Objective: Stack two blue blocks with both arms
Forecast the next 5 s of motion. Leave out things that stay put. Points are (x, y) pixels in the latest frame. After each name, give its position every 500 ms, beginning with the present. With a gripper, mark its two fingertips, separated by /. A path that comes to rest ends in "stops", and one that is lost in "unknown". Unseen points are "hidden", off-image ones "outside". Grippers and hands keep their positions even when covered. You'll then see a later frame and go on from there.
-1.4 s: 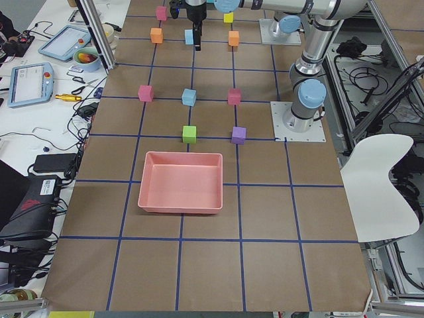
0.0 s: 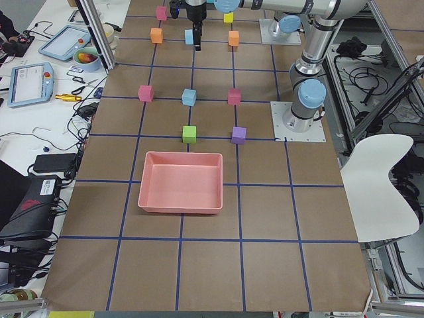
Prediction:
light blue block: (189, 97) (189, 97) (189, 97) (189, 97) (189, 97) (189, 97) (189, 97) (189, 98) (189, 98) (187, 96) (183, 91)
light blue block: (190, 37) (190, 37) (190, 37) hidden hidden hidden hidden hidden hidden (172, 61) hidden
left gripper: outside outside (191, 34)/(191, 28) (190, 35)/(190, 30) (189, 38)/(189, 33) (185, 40)/(185, 35) (179, 41)/(179, 36) (175, 46)/(175, 41) (172, 57)/(172, 52) (170, 59)/(170, 54) (169, 52)/(169, 46)
right gripper: (198, 50)/(197, 44) (198, 50)/(197, 44) (198, 50)/(197, 44) (196, 57)/(195, 51) (191, 71)/(191, 64) (188, 83)/(188, 76) (186, 93)/(186, 86) (185, 100)/(185, 93) (186, 101)/(187, 95) (185, 100)/(185, 93) (180, 95)/(181, 88)

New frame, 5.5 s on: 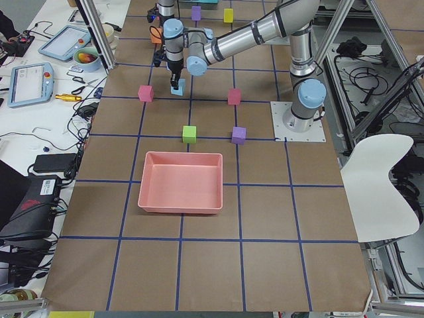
light blue block: (178, 87) (173, 79) (171, 70) (172, 61) (172, 53) stops
left gripper: (168, 44)/(168, 38) (170, 32)/(170, 27) outside outside outside outside outside outside outside outside outside
right gripper: (175, 89)/(176, 83) (170, 81)/(171, 75) (169, 72)/(169, 66) (170, 63)/(170, 57) (170, 55)/(170, 50) (168, 56)/(168, 50) (169, 53)/(168, 47) (169, 50)/(168, 43) (169, 46)/(168, 40) (184, 50)/(183, 44) (193, 51)/(193, 45)

